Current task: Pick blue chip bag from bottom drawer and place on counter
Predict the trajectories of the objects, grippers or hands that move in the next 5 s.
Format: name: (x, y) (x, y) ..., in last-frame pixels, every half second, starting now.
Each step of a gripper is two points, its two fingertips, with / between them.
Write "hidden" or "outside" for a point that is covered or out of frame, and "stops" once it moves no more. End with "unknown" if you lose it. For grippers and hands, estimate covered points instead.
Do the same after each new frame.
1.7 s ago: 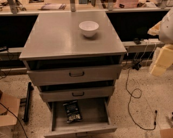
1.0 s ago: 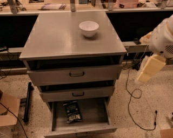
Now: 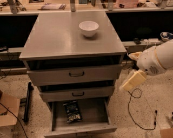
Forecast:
robot gripper: (121, 89)/(129, 56) (112, 101)/(121, 70) (103, 112)/(114, 84) (96, 118)/(107, 95) (89, 121)/(101, 101) (83, 122)/(95, 104) (77, 124)/(88, 107) (73, 124)/(83, 108) (72, 122)/(82, 108) (69, 123)/(79, 109) (68, 123)/(77, 109)

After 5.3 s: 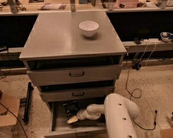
blue chip bag: (73, 112) (73, 112) (70, 114) (68, 115) (68, 115) (68, 113) (63, 113) (72, 107) (77, 93) (79, 74) (81, 54)
robot gripper: (68, 123)/(77, 110) (68, 121)/(76, 111) (69, 119)/(74, 113) (70, 118)/(73, 115) (70, 118)/(73, 115) (69, 115)/(71, 113) (67, 116)/(68, 113) (76, 111)/(77, 107) (81, 97)/(83, 93) (85, 79)/(86, 74) (88, 60)/(89, 55)

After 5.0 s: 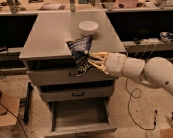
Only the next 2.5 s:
blue chip bag: (81, 54) (80, 52) (76, 44) (70, 37) (63, 35) (58, 34)
robot gripper: (88, 60)/(89, 55) (87, 58)/(88, 53) (82, 47)/(83, 42) (75, 39)/(76, 33) (68, 36)/(69, 28) (63, 35)/(64, 25)

